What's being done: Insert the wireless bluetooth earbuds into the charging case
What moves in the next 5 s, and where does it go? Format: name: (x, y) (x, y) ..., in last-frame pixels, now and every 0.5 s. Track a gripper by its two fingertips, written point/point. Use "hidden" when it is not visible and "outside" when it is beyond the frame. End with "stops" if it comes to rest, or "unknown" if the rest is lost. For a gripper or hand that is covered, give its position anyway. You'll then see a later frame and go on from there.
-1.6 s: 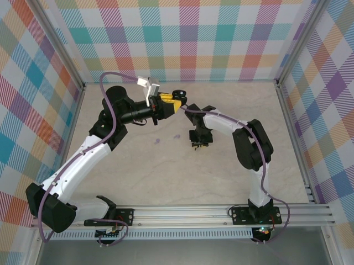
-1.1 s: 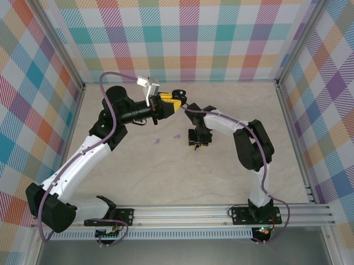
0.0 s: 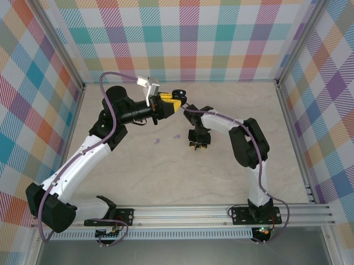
black charging case: (179, 97) (179, 97) (178, 98) (176, 101) (172, 107) (172, 114) (169, 116) (158, 112) (152, 110) (151, 112) (152, 114)
black earbud: (197, 147) (199, 147) (200, 148) hidden hidden (195, 146) (186, 149) (179, 152) (176, 153) (180, 152) (186, 150)
robot's left gripper: (178, 99)/(179, 102) (178, 99)/(179, 102) (177, 99)/(179, 102) (174, 100)/(176, 101) (170, 106)/(173, 107) (171, 117)/(174, 118) (172, 118)/(175, 119) (159, 114)/(162, 114) (151, 111)/(154, 112) (149, 113)/(152, 114) (148, 115)/(151, 116)
robot's right gripper: (194, 147)/(200, 147) (196, 146)/(200, 147) (198, 147)/(202, 147) (200, 140)/(204, 141) (201, 130)/(206, 131) (201, 124)/(206, 124) (200, 129)/(206, 128) (186, 146)/(194, 145) (171, 149)/(178, 146) (172, 154)/(178, 150) (175, 154)/(179, 151)

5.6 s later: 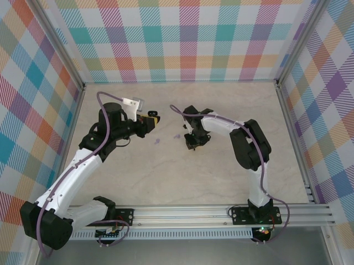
black charging case: (154, 117) (155, 118) (156, 118) (156, 118) (157, 118) (158, 117) (166, 129) (172, 135) (179, 138) (185, 138) (189, 138)
robot's left gripper: (153, 119)/(156, 120) (155, 120)/(158, 121) (155, 120)/(158, 121) (155, 120)/(158, 121) (156, 120)/(158, 121) (157, 119)/(160, 120) (166, 130)/(168, 130) (172, 137)/(175, 137) (179, 142)/(181, 143) (185, 140)/(186, 142) (188, 139)/(189, 141)
robot's right gripper: (191, 148)/(195, 147) (196, 148)/(203, 147) (196, 147)/(201, 147) (197, 148)/(202, 147) (197, 148)/(201, 147) (200, 148)/(202, 147) (201, 143)/(203, 142) (201, 141)/(203, 141) (199, 138)/(201, 138) (198, 136)/(200, 135) (197, 132)/(199, 131)

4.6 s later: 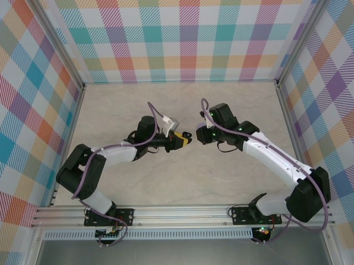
black charging case: (186, 138) (189, 137) (190, 136) (190, 136) (190, 137) (190, 137) (189, 136) (189, 136) (189, 136) (189, 133) (189, 128)
robot's left gripper: (186, 139)/(187, 141) (189, 139)/(190, 141) (190, 136)/(191, 138) (191, 138)/(192, 140) (191, 138)/(192, 140) (191, 138)/(192, 140) (191, 138)/(192, 140) (191, 137)/(192, 139) (191, 137)/(192, 138) (191, 134)/(192, 136) (190, 130)/(191, 132)
robot's right gripper: (198, 135)/(200, 134) (196, 132)/(199, 132) (196, 133)/(198, 132) (195, 134)/(198, 133) (195, 134)/(197, 133) (195, 134)/(197, 133) (193, 134)/(196, 133) (192, 135)/(197, 133) (191, 134)/(196, 132) (191, 131)/(199, 128) (195, 123)/(203, 121)

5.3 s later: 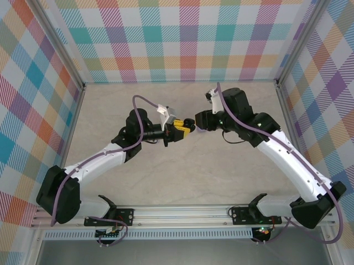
robot's right gripper: (196, 118)/(203, 116) (192, 115)/(198, 113) (189, 119)/(194, 117) (189, 122)/(193, 120) (190, 123)/(194, 121) (189, 122)/(193, 120) (189, 122)/(194, 120) (191, 120)/(198, 118) (202, 120)/(206, 119) (194, 121)/(196, 120) (194, 118)/(196, 117)

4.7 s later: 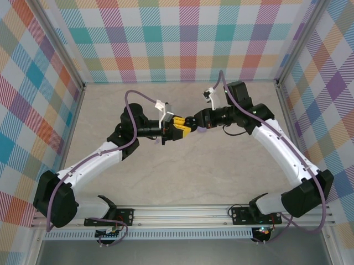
black charging case: (191, 124) (190, 123) (181, 113) (177, 116) (172, 119) (168, 123) (167, 123) (167, 123) hidden hidden hidden
robot's left gripper: (190, 126)/(190, 129) (190, 124)/(191, 127) (179, 114)/(182, 115) (169, 114)/(172, 114) (169, 122)/(172, 121) (163, 124)/(170, 122) (155, 119)/(164, 118) (150, 113)/(164, 112) (151, 115)/(170, 116) (161, 123)/(178, 122) (186, 132)/(196, 129)
robot's right gripper: (192, 120)/(194, 120) (197, 117)/(200, 117) (207, 118)/(212, 118) (209, 123)/(214, 122) (209, 124)/(215, 124) (210, 125)/(217, 124) (208, 127)/(217, 126) (206, 125)/(215, 124) (207, 124)/(215, 124) (207, 123)/(215, 124) (204, 115)/(208, 116)

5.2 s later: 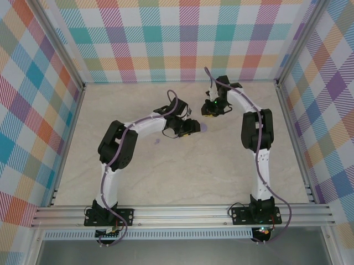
purple charging case: (202, 128) (202, 128) (203, 131) (202, 134) (202, 135) (202, 135) (202, 135) (202, 136) (202, 136) (203, 136) (199, 133)
robot's left gripper: (191, 134)/(199, 131) (198, 133)/(204, 130) (199, 133)/(204, 130) (198, 133)/(203, 131) (193, 133)/(201, 130) (190, 135)/(197, 132) (194, 135)/(201, 130) (195, 139)/(203, 134) (198, 138)/(204, 134) stops
robot's right gripper: (202, 115)/(205, 116) (201, 119)/(204, 120) (202, 125)/(205, 126) (206, 131)/(209, 131) (207, 133)/(212, 134) (204, 129)/(209, 131) (204, 130)/(207, 131) (203, 131)/(206, 132) (203, 132)/(206, 133) (204, 133)/(206, 134) (208, 122)/(214, 124)

